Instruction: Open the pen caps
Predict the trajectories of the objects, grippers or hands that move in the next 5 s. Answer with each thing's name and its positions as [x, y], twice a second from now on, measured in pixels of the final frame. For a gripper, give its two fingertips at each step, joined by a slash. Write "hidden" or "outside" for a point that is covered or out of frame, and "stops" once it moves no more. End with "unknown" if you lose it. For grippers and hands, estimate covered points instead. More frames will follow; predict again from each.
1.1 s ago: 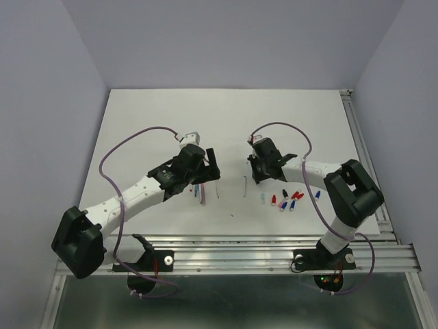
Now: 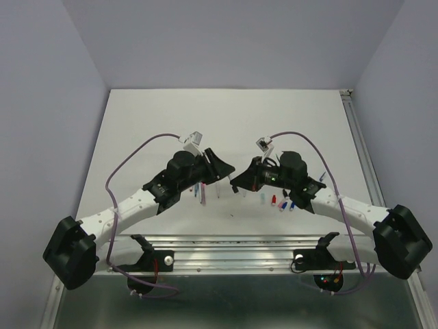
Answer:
white pen body with black tip: [230, 176] [227, 175] [223, 171] [202, 145] [197, 146] [207, 182] [206, 190] stops
black pen cap: [235, 188] [233, 188] [230, 188] [225, 225] hidden hidden hidden hidden hidden hidden [279, 195]
robot's left gripper: [227, 169]/[233, 167] [229, 169]/[229, 169] [226, 167]/[226, 167] [198, 134]/[198, 133] [198, 141]/[199, 140] [208, 178]/[209, 178] [207, 185]/[208, 185] [203, 186]/[211, 186] [196, 177]/[217, 174] [192, 176]/[214, 172] [179, 169]/[200, 161]
robot's right gripper: [229, 183]/[230, 182] [226, 186]/[230, 182] [225, 191]/[226, 190] [223, 238]/[223, 237] [237, 221]/[239, 221] [273, 202]/[276, 203] [280, 198]/[283, 198] [281, 197]/[284, 197] [281, 196]/[284, 197] [278, 193]/[285, 194] [276, 176]/[299, 184]

